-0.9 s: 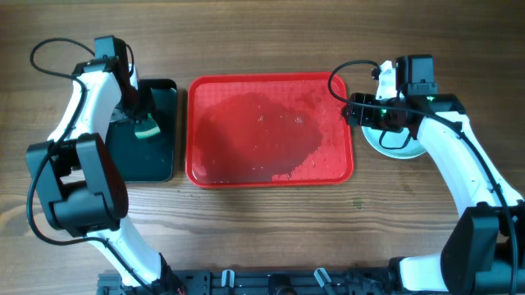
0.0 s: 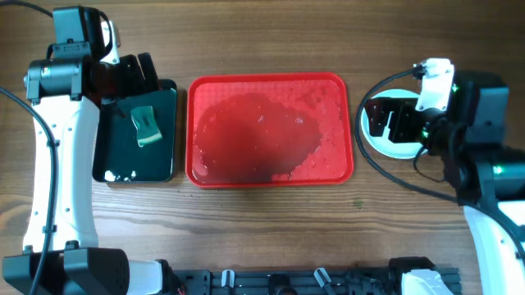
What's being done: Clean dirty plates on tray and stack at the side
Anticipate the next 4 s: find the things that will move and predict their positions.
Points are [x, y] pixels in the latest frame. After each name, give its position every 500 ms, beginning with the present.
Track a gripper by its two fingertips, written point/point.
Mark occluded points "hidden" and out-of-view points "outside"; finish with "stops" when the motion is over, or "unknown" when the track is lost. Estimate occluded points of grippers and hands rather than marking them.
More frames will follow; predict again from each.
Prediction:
robot's left gripper: [108, 87]/[153, 76] [108, 87]/[153, 76] [108, 87]/[153, 76] [108, 87]/[153, 76] [109, 87]/[154, 76] [121, 115]/[169, 113] [138, 154]/[183, 156] stops
robot's right gripper: [367, 103]/[412, 102] [364, 103]/[408, 102] [377, 138]/[424, 133] [373, 151]/[418, 147] stops

